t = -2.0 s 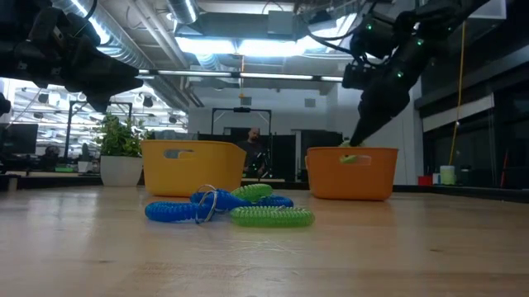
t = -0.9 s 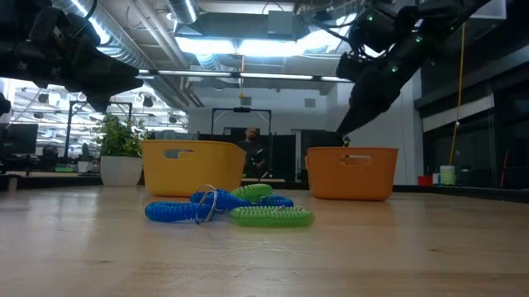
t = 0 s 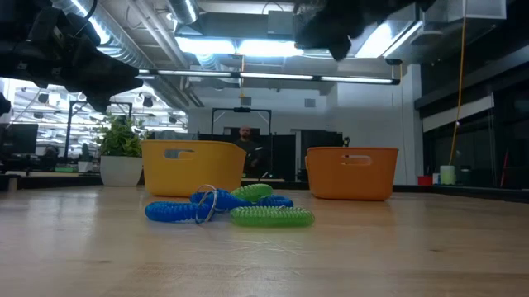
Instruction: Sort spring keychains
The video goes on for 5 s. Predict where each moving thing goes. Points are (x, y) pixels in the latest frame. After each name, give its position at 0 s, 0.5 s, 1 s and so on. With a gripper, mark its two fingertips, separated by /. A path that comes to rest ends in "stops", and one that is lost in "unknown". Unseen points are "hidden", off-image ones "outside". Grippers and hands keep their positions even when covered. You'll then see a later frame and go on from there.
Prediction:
robot's right gripper: (295, 40)/(295, 46) outside/(275, 0) outside (280, 23)/(279, 37) (283, 92)/(283, 92) (282, 133)/(285, 140) (260, 157)/(270, 173) (289, 150)/(261, 157) (262, 148)/(235, 142) (270, 187)/(245, 173) (249, 204)/(228, 187)

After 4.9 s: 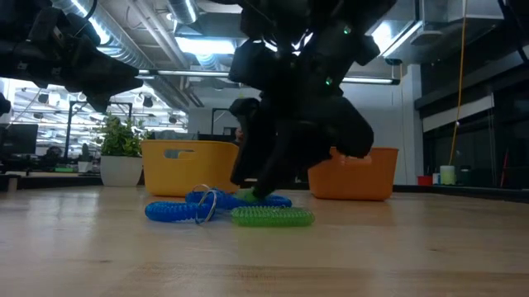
green spring keychain: (250, 197) (255, 197) (257, 190) (235, 172) (241, 140) (256, 104) (270, 68) (292, 65) (318, 61) (337, 73) (349, 94)
blue spring keychain: (272, 202) (277, 203) (293, 204) stops
robot's right gripper: (249, 197)/(229, 182) (248, 212)/(234, 200) (244, 210)/(238, 205) (221, 185)/(219, 183) (237, 135)/(236, 135) (260, 71)/(259, 72) (268, 79)/(267, 80) (287, 77)/(286, 78) (317, 71)/(315, 73) (329, 87)/(329, 87) (351, 105)/(353, 106)

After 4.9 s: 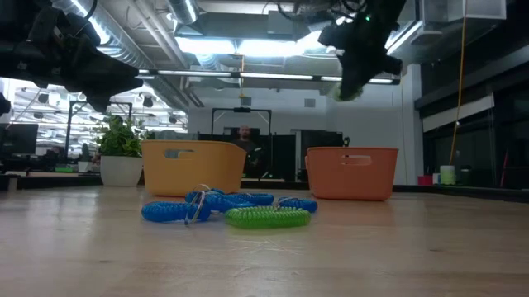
green spring keychain: (347, 92) (357, 102) (354, 123) hidden hidden hidden hidden hidden hidden hidden hidden
robot's right gripper: (344, 102)/(345, 103) (352, 111)/(354, 111) (348, 138)/(350, 138) (343, 139)/(346, 138) (339, 139)/(345, 137) (338, 140)/(343, 138) (328, 126)/(333, 125) (311, 90)/(311, 92) (315, 61)/(313, 73) (318, 67)/(313, 79) (313, 110)/(299, 121)

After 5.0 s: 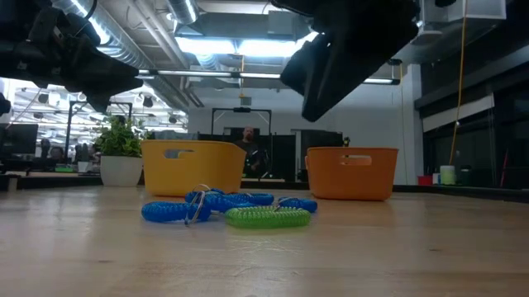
green spring keychain: (268, 217) (268, 217) (268, 217) (273, 216) (268, 214) (296, 212) (308, 146) (323, 79) (337, 41) (342, 41) (348, 46)
robot's right gripper: (313, 110)/(299, 121) (272, 171)/(263, 174) (258, 191)/(251, 192) (262, 244)/(255, 239) (261, 242)/(258, 240) (283, 218)/(282, 218) (293, 158)/(293, 158) (311, 87)/(310, 87) (340, 32)/(339, 33) (343, 34)/(343, 34) (352, 51)/(353, 52)

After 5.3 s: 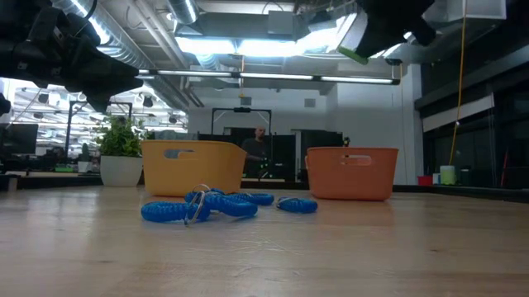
green spring keychain: (353, 55) (358, 78) (356, 94) (350, 116) (347, 143) (351, 158) hidden hidden hidden hidden hidden
robot's right gripper: (357, 61)/(358, 62) (365, 83)/(366, 83) (359, 98)/(360, 98) (350, 121)/(351, 122) (345, 149)/(346, 150) (340, 166)/(341, 166) (336, 167)/(339, 169) (333, 166)/(342, 170) (331, 162)/(345, 169) (337, 110)/(347, 120) (367, 20)/(364, 29)

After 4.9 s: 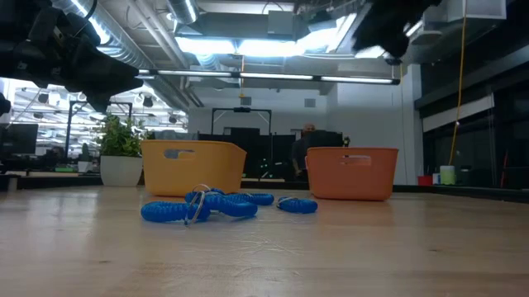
robot's right gripper: (354, 41)/(354, 51) outside outside outside outside outside outside outside (477, 11)/(477, 11) (430, 71)/(429, 71) (429, 72)/(428, 72)

